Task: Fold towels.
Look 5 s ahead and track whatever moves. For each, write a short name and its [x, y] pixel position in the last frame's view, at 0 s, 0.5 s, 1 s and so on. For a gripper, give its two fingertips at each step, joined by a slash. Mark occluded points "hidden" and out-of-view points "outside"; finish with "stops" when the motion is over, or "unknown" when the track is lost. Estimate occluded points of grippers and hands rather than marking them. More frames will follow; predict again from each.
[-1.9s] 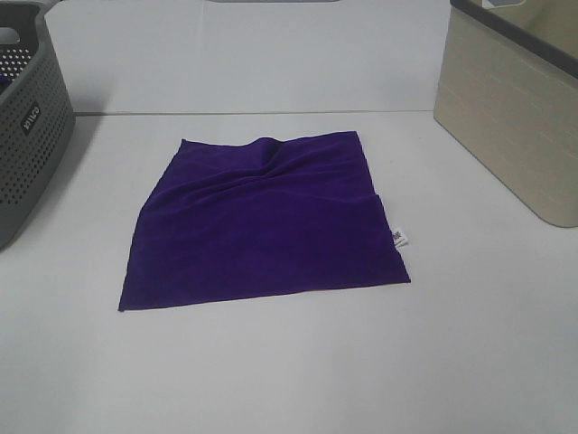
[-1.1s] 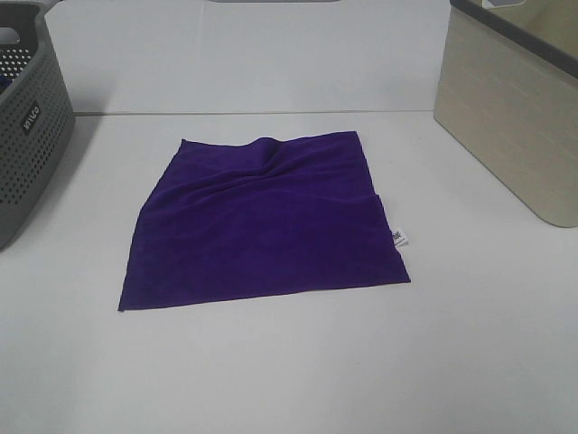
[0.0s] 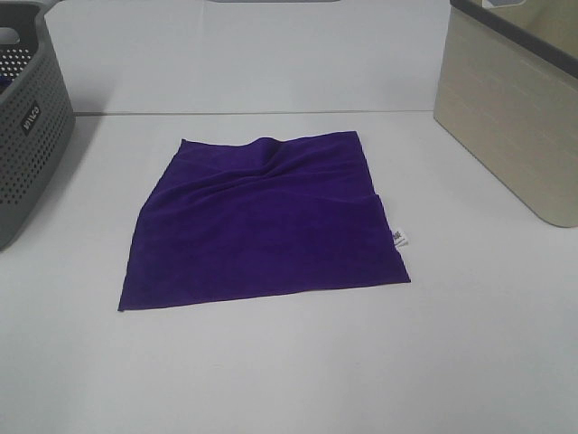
left gripper: outside outside outside outside outside [33, 244]/[0, 260] [110, 266]/[49, 280] [127, 262]/[69, 281] [129, 260]/[71, 281] [166, 261]/[105, 282] [219, 272]/[168, 289]
right gripper: outside outside outside outside outside [471, 158]/[528, 177] [443, 186]/[486, 212] [425, 216]/[469, 246] [417, 218]/[458, 252] [384, 229]/[424, 253] [342, 250]/[376, 253]

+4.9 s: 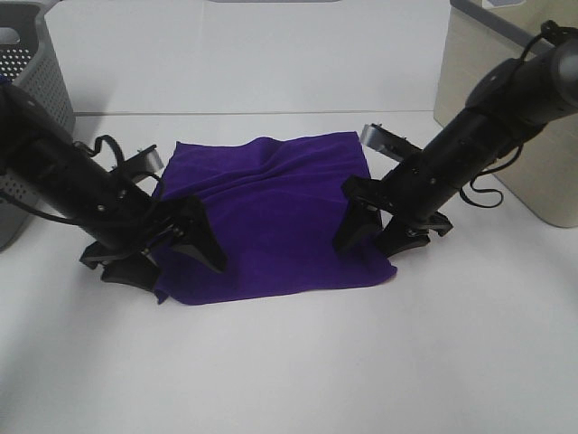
purple towel: [270, 220] [269, 216] [279, 226] [272, 190] [263, 166] [262, 172] [262, 175] [262, 178] [262, 178] [269, 177] [287, 176]
left gripper: [223, 266]/[157, 286] [209, 290]/[196, 297] [190, 278]/[181, 285] [187, 189]/[180, 196] [198, 133]/[191, 137] [203, 142]/[195, 147] [185, 153]/[152, 158] [166, 164]/[109, 171] [163, 170]/[117, 194] [205, 168]/[157, 187] [227, 175]/[200, 186]
right gripper: [337, 247]/[379, 250] [357, 257]/[366, 260] [382, 277]/[389, 280] [373, 183]/[380, 187] [348, 116]/[354, 118] [340, 134]/[347, 135] [354, 126]/[382, 123] [368, 117]/[418, 109] [368, 115]/[419, 108] [368, 114]/[420, 107] [369, 106]/[421, 99]

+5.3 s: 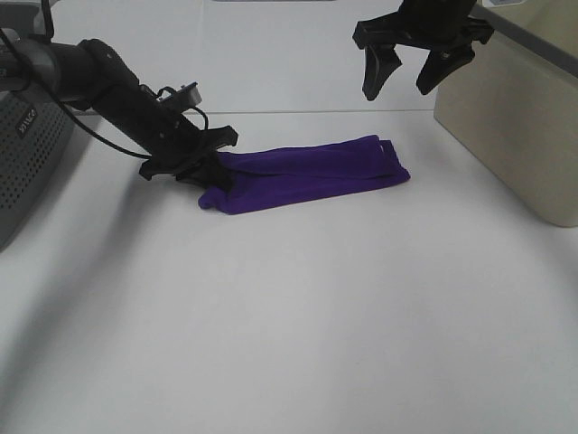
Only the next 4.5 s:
purple towel: [303, 175] [241, 172] [273, 175] [275, 175] stops
left gripper: [230, 184]/[223, 189] [175, 136]/[167, 142] [262, 140]/[256, 147] [241, 116]/[219, 118] [220, 92]/[183, 88] outside outside outside outside outside
right gripper: [370, 99]/[423, 92] [373, 49]/[431, 47] [375, 30]/[433, 29] outside outside outside outside outside outside outside

